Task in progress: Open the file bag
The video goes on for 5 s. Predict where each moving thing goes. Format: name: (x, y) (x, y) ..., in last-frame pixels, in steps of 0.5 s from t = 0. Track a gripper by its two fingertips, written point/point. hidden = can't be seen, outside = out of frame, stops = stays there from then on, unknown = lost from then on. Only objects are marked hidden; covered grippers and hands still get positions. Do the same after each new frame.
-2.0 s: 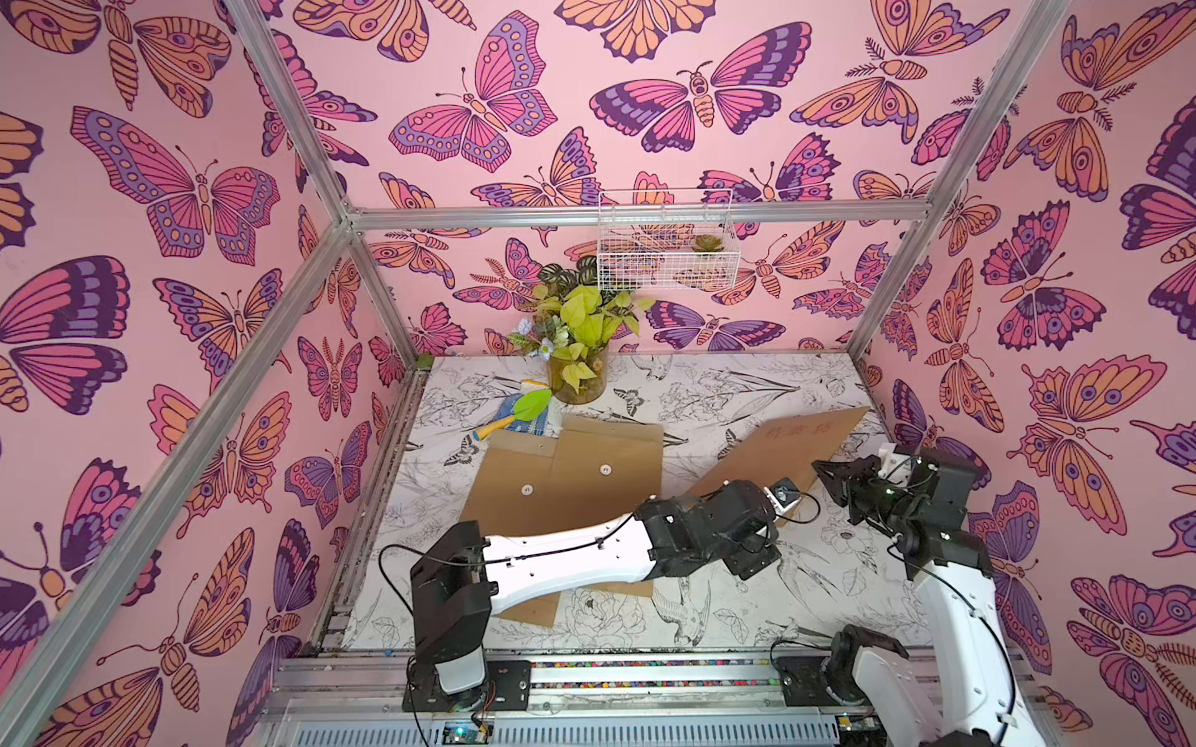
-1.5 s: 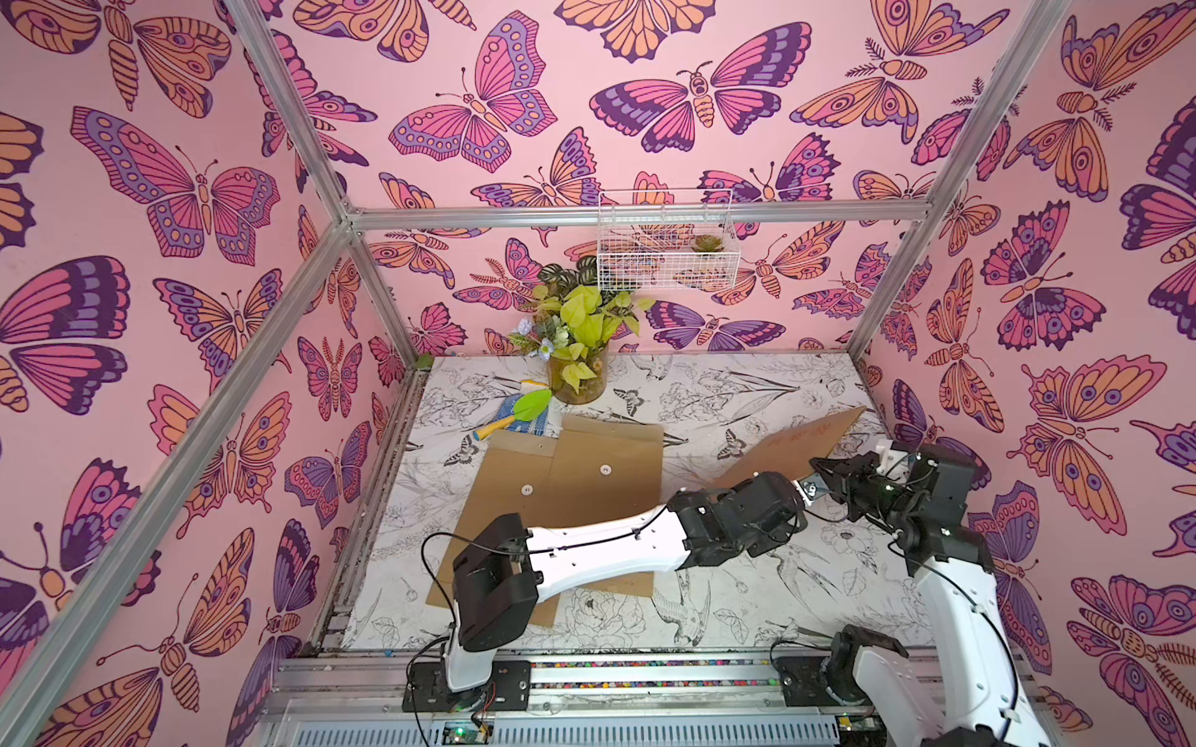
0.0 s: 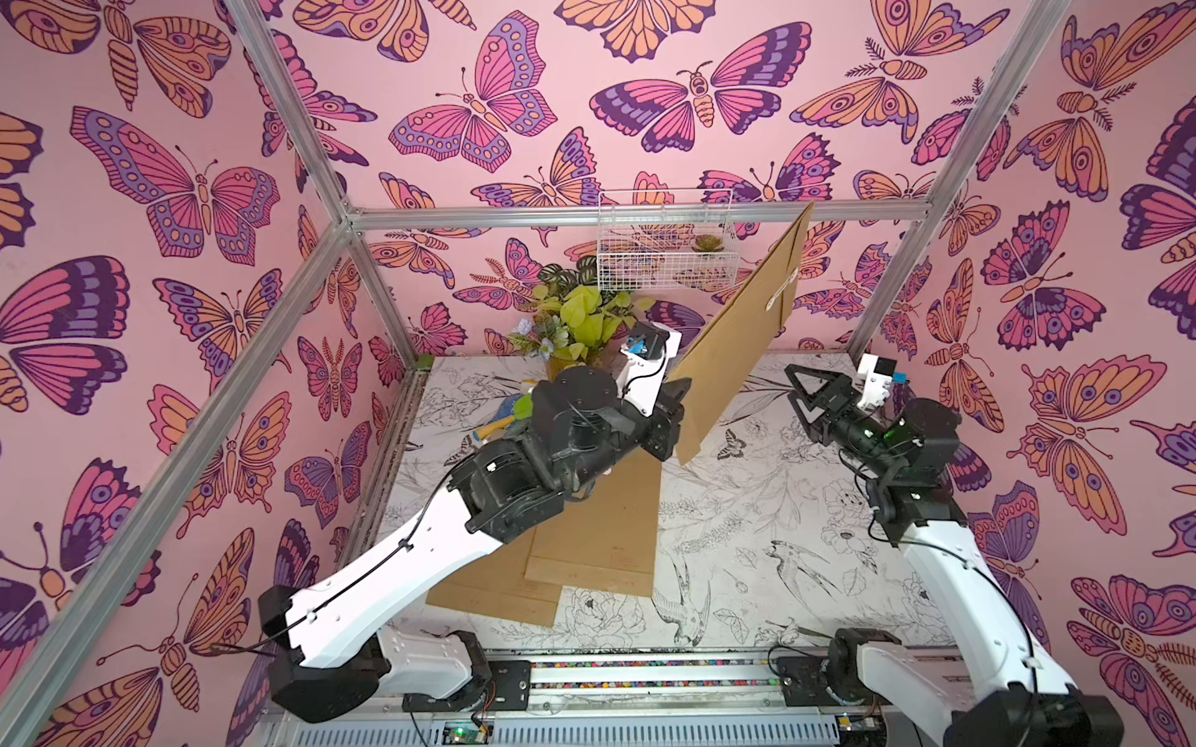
brown string-tie file bag: (736, 345) (750, 299) (743, 289) (727, 286) (736, 304) (752, 327) (769, 350) (740, 358) (696, 362) (677, 376) (677, 376)
robot's left gripper: (689, 383)/(690, 383) (681, 357)/(683, 358) (682, 360)/(683, 360) (653, 351)/(654, 351) (635, 351)/(636, 351) (608, 356)/(623, 355) (568, 377)/(599, 378) (563, 363)/(596, 366) (584, 349)/(619, 361) (606, 341)/(621, 358) (608, 350)/(613, 358)
robot's right gripper: (789, 368)/(791, 394) (792, 307)/(770, 328) (796, 297)/(774, 309) (797, 298)/(778, 307) (794, 301)/(783, 307) (786, 322)/(785, 323) (807, 342)/(807, 342) (795, 334)/(795, 333) (772, 339)/(772, 338) (757, 349)/(757, 349) (766, 347)/(766, 347)

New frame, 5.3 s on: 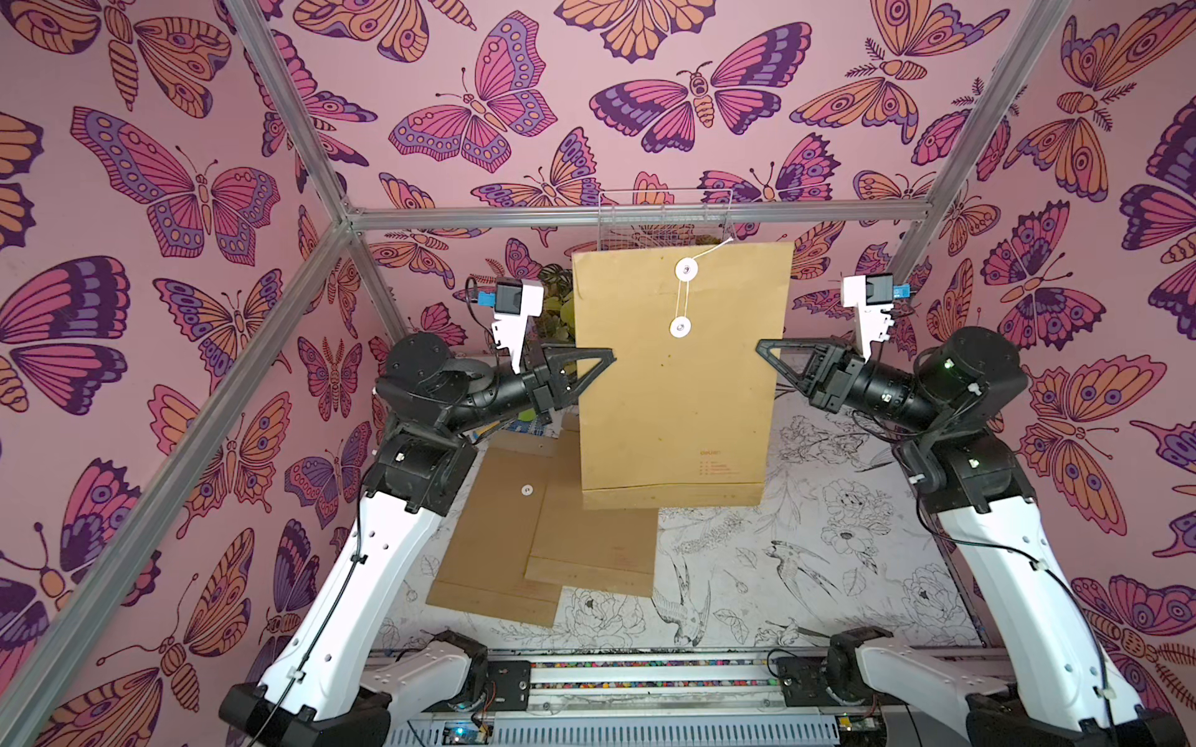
brown string-tie file bag: (678, 374) (643, 402) (632, 440) (626, 451) (626, 445) (640, 439) (641, 439) (641, 443) (654, 447) (674, 446) (684, 438)
robot's left gripper: (612, 352)/(614, 355) (610, 379)/(611, 380) (636, 424)/(637, 425) (649, 426)/(649, 427) (671, 423)/(671, 424) (670, 420)/(671, 421) (671, 422)/(671, 423) (668, 420)/(668, 421) (669, 424)/(670, 425) (679, 425)/(680, 425) (680, 415)/(681, 416)
robot's right gripper: (760, 344)/(760, 344) (801, 360)/(817, 353) (745, 384)/(753, 387) (735, 374)/(733, 395) (736, 349)/(723, 371) (736, 348)/(726, 361) (730, 358)/(728, 360) (732, 367)/(732, 367) (748, 363)/(748, 363) (739, 366)/(739, 366) (728, 383)/(729, 383)

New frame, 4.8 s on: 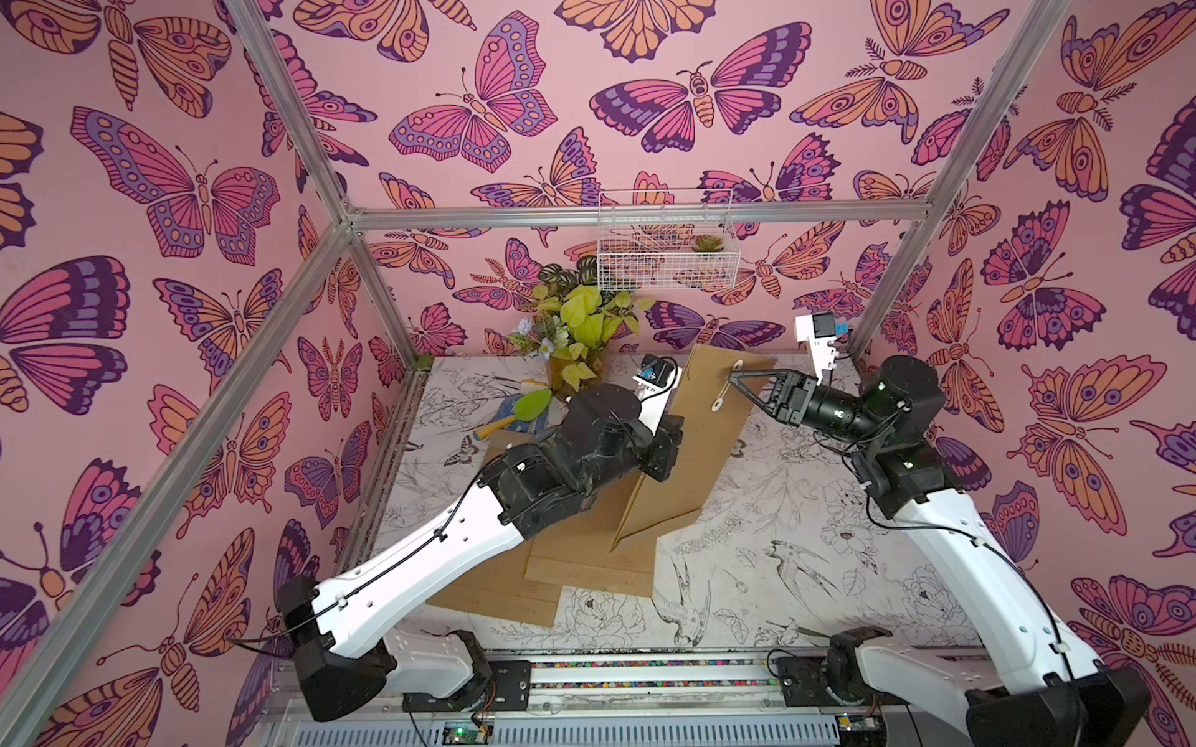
brown string-tie file bag: (684, 443) (684, 431) (682, 435) (680, 439) (671, 458) (678, 465) (691, 475) (700, 481) (712, 463) (723, 443) (722, 432)
robot's left gripper: (681, 420)/(681, 420) (667, 409)/(668, 410) (666, 413)/(666, 413) (662, 417)/(663, 418) (660, 433)/(661, 434) (669, 443)/(669, 443) (681, 453)/(682, 453) (691, 460)/(692, 461) (697, 442)/(698, 443) (712, 417)/(713, 418) (707, 410)/(708, 411)
robot's right gripper: (731, 376)/(731, 376) (730, 390)/(730, 390) (733, 393)/(734, 393) (742, 393)/(743, 393) (755, 387)/(755, 387) (771, 377)/(772, 377) (778, 371)/(779, 371) (776, 358)/(776, 358) (765, 359)/(766, 358) (748, 373)/(748, 373) (747, 390)/(748, 390)

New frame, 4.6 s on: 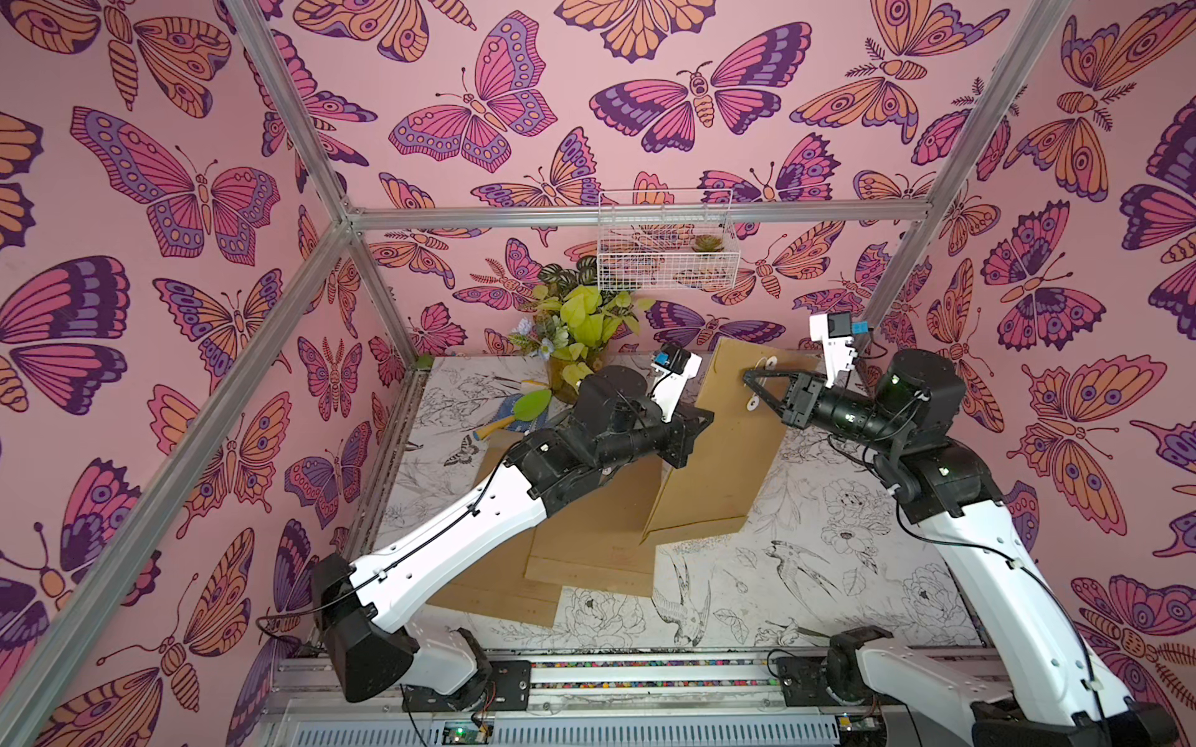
brown string-tie file bag: (725, 439) (721, 430) (710, 427) (702, 434) (694, 443) (679, 447) (668, 441) (660, 443) (665, 447) (665, 456) (671, 466)
robot's left gripper: (712, 416)/(713, 416) (706, 409)/(707, 409) (694, 404)/(695, 405) (686, 408)/(687, 409) (673, 426)/(674, 427) (669, 429)/(670, 430) (668, 414)/(669, 415) (666, 420)/(667, 420) (667, 425)/(668, 426) (668, 433)/(668, 434) (672, 444)/(673, 444)
robot's right gripper: (746, 375)/(746, 375) (746, 392)/(747, 392) (744, 404)/(745, 404) (742, 413)/(742, 413) (753, 418)/(754, 418) (758, 416)/(758, 416) (757, 409)/(758, 409) (774, 410)/(774, 410) (786, 406)/(787, 406) (796, 398)/(797, 398) (805, 388)/(806, 388)

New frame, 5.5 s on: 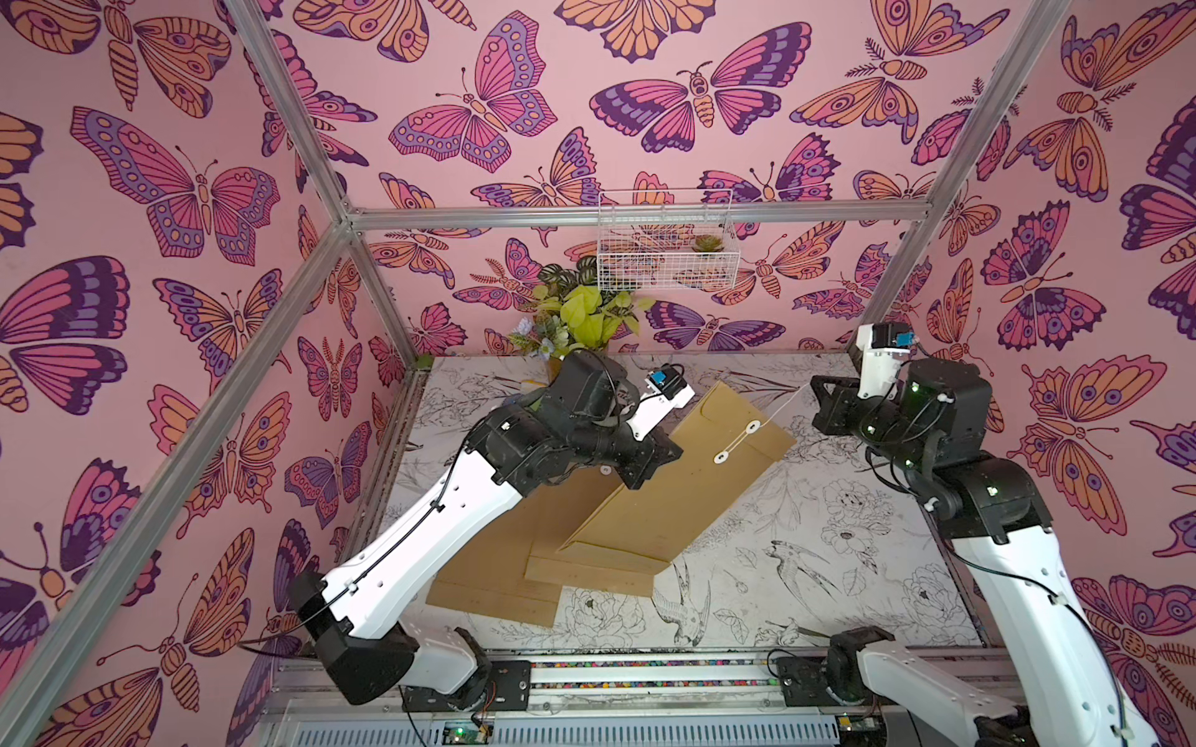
brown string-tie file bag: (680, 476) (682, 488) (687, 486) (702, 459) (714, 425) (700, 408) (676, 390) (658, 372) (648, 370) (647, 390) (648, 425)
robot's left gripper: (680, 453)/(681, 454) (687, 466)/(688, 467) (687, 469)/(688, 470) (700, 440)/(701, 440) (710, 395)/(711, 396) (689, 386)/(689, 386) (666, 373)/(666, 373) (638, 356)/(639, 357) (623, 355)/(624, 355) (618, 375)/(619, 375) (626, 407)/(627, 407)
robot's right gripper: (814, 380)/(814, 380) (806, 371)/(807, 371) (788, 363)/(789, 363) (763, 374)/(763, 374) (740, 380)/(740, 380) (729, 394)/(729, 394) (721, 416)/(721, 416) (719, 431)/(719, 431) (720, 441)/(721, 441) (749, 431)/(750, 432) (793, 398)/(794, 398)

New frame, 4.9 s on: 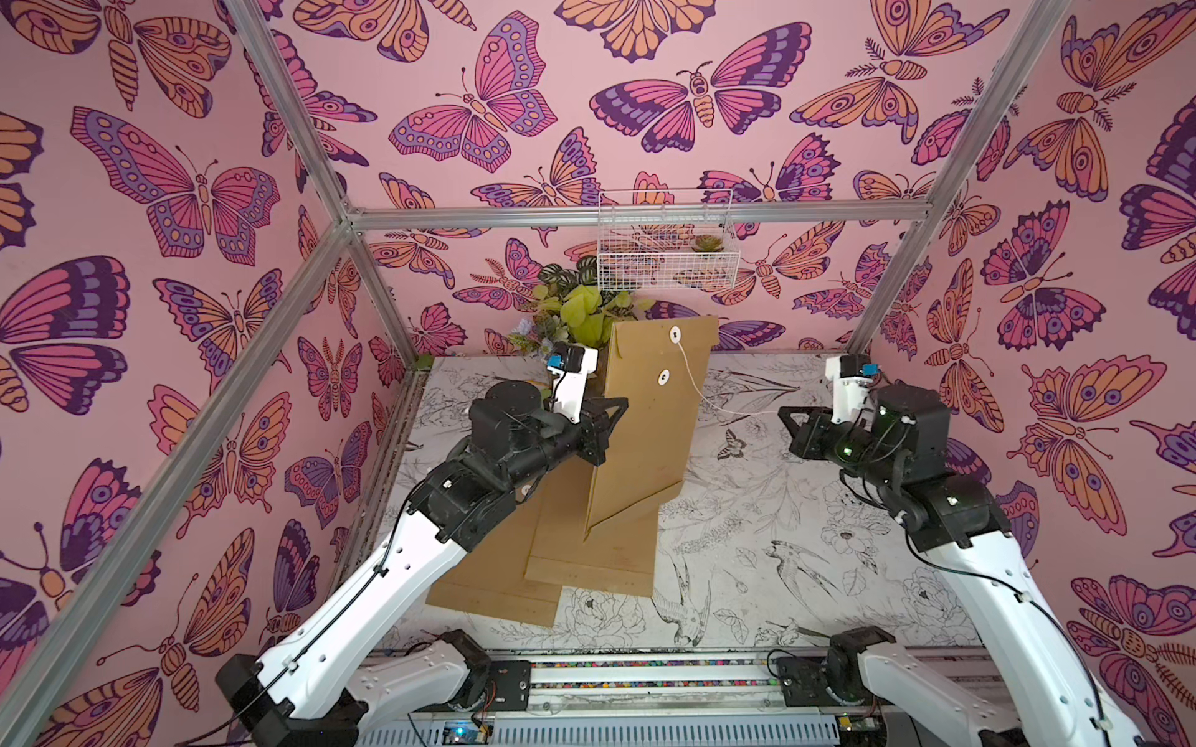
brown string-tie file bag: (647, 420) (654, 446) (668, 460) (680, 471) (691, 467) (673, 425) (648, 367) (663, 364) (669, 366) stops
robot's left gripper: (625, 401)/(626, 401) (636, 423)/(637, 423) (655, 438)/(656, 438) (666, 448)/(667, 449) (673, 450)/(674, 451) (636, 408)/(637, 408) (614, 341)/(615, 342) (630, 348)/(630, 349) (627, 354)/(627, 355) stops
robot's right gripper: (780, 411)/(781, 411) (834, 344)/(835, 344) (831, 286)/(832, 286) (795, 256)/(795, 256) (777, 310)/(804, 325) (799, 344)/(825, 370) (797, 322)/(812, 332) (758, 324)/(763, 319) (759, 316)/(760, 313) (766, 298)/(762, 296) (771, 284)/(765, 278)

